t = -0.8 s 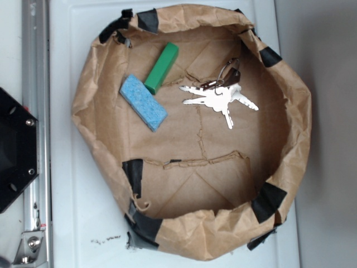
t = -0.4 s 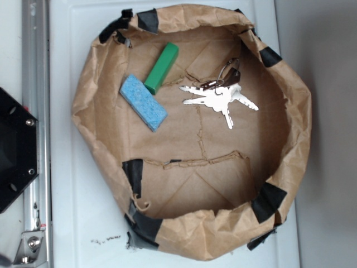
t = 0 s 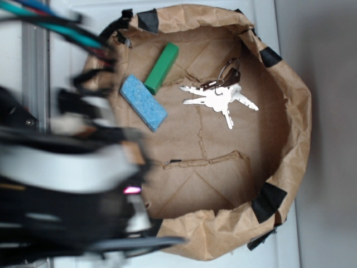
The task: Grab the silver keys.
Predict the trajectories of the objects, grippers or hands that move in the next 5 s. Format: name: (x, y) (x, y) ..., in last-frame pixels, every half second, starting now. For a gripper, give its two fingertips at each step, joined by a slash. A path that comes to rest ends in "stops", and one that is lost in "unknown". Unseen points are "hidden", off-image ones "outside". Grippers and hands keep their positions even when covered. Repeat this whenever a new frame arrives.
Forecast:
robot's right gripper: (104, 133)/(123, 203) (165, 101)/(195, 156) (164, 77)/(196, 126) (167, 74)/(199, 123) (167, 74)/(199, 123) (180, 89)/(215, 129) (199, 89)/(235, 124) (194, 74)/(230, 108) (194, 65)/(230, 98) (200, 67)/(236, 97) (201, 71)/(236, 100)

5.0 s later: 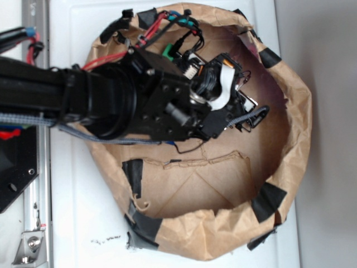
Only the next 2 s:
robot's right gripper: (201, 71)/(236, 100) (206, 78)/(227, 95) (209, 79)/(220, 88) (207, 80)/(217, 88) (188, 88)/(197, 100)

